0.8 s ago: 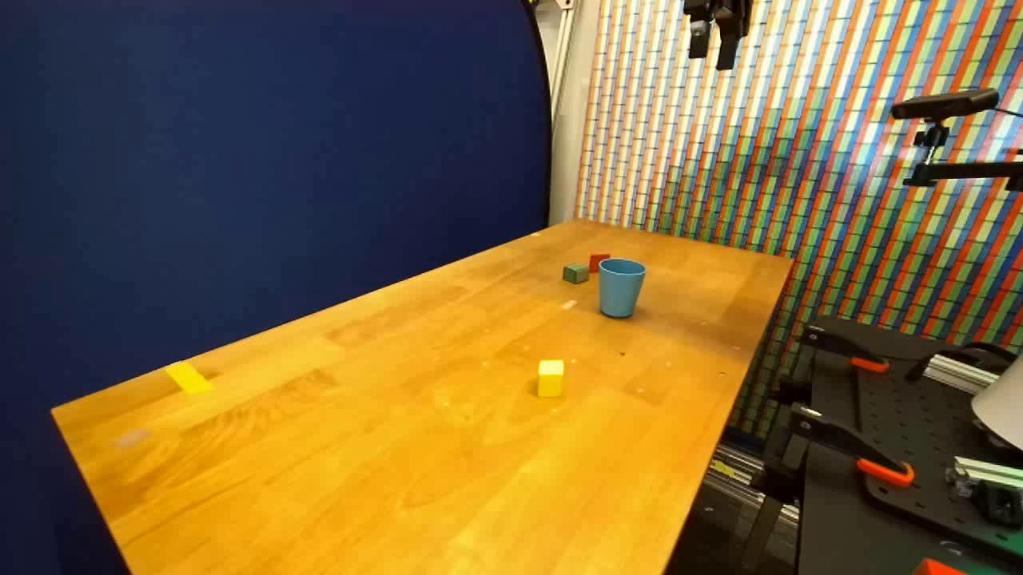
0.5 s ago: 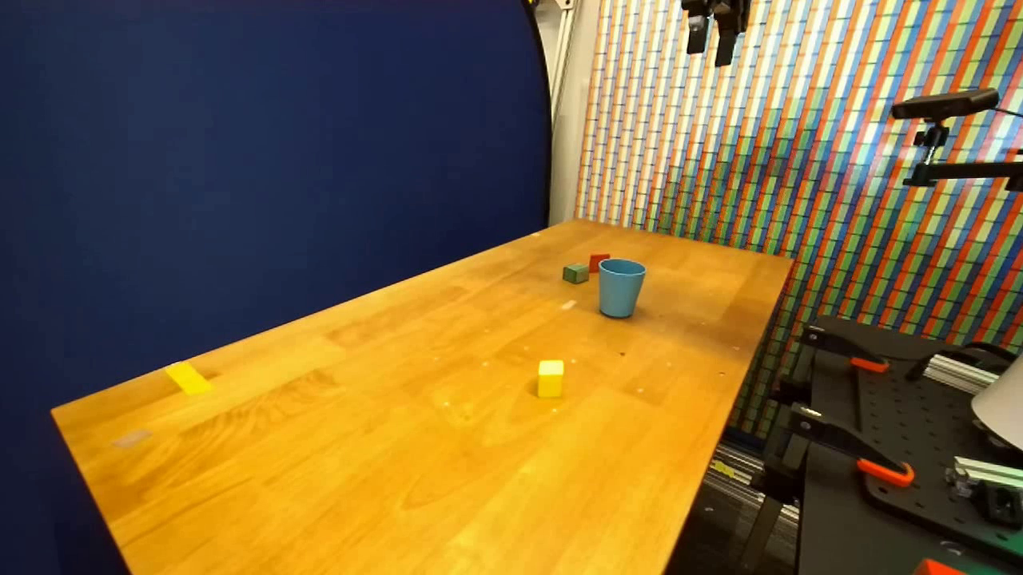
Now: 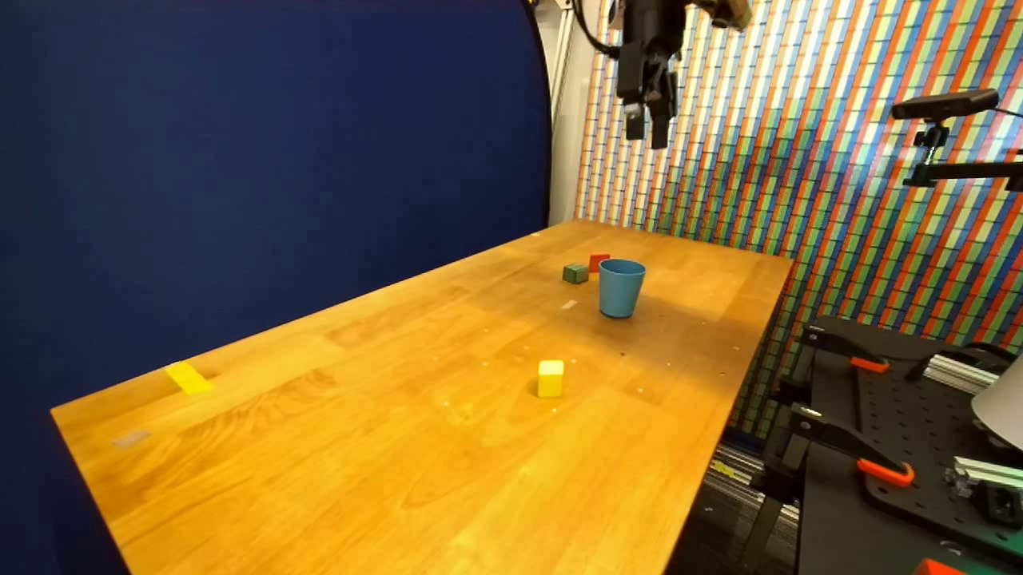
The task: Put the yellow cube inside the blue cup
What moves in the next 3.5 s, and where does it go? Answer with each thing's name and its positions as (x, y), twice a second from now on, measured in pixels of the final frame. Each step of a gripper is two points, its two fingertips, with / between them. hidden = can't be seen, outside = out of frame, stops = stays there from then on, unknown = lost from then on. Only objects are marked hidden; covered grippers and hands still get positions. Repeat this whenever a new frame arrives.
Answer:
yellow cube: (550, 379) (550, 379) (550, 379) (550, 379) (561, 319) (574, 244) (590, 227) (607, 239)
gripper: (660, 148)/(638, 141) (608, 278)/(598, 280) (597, 347)/(599, 366) (557, 359)/(557, 391) (551, 358)/(549, 370) (569, 242)/(561, 248) (609, 224)/(597, 229) (623, 245)/(609, 250)

